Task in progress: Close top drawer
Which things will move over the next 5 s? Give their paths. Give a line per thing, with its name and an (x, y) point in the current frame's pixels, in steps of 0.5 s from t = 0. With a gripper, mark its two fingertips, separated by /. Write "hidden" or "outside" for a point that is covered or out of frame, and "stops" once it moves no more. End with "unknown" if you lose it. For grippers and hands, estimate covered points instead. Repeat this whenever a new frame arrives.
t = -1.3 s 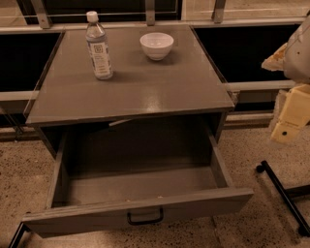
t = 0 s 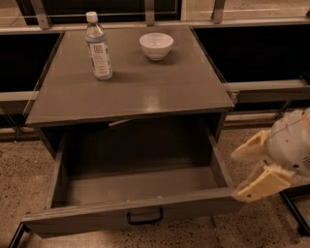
gray top drawer: (139, 170) (139, 170) (139, 170) (139, 170) (139, 170) (139, 170) (139, 168) (139, 165) (138, 144) stops
robot gripper with yellow fingers: (232, 156)/(234, 196) (229, 171)/(231, 186) (215, 193)/(216, 200) (197, 213)/(197, 219) (183, 221)/(183, 226) (173, 223)/(172, 230) (171, 216)/(169, 225) (170, 208)/(165, 231) (183, 181)/(172, 246) (175, 185)/(164, 241) (162, 199)/(160, 217)

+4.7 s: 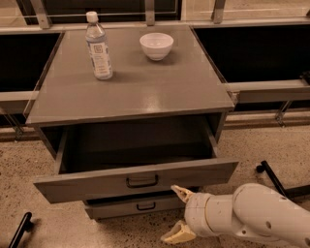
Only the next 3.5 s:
gray top drawer: (138, 144) (138, 144) (138, 144) (137, 139) (136, 124) stops
robot gripper with yellow fingers: (172, 187)/(162, 239) (160, 198)/(159, 213) (155, 198)/(155, 202) (156, 185)/(153, 204) (162, 159)/(154, 221) (162, 161)/(156, 211) (161, 163)/(158, 201) (161, 165)/(159, 195)

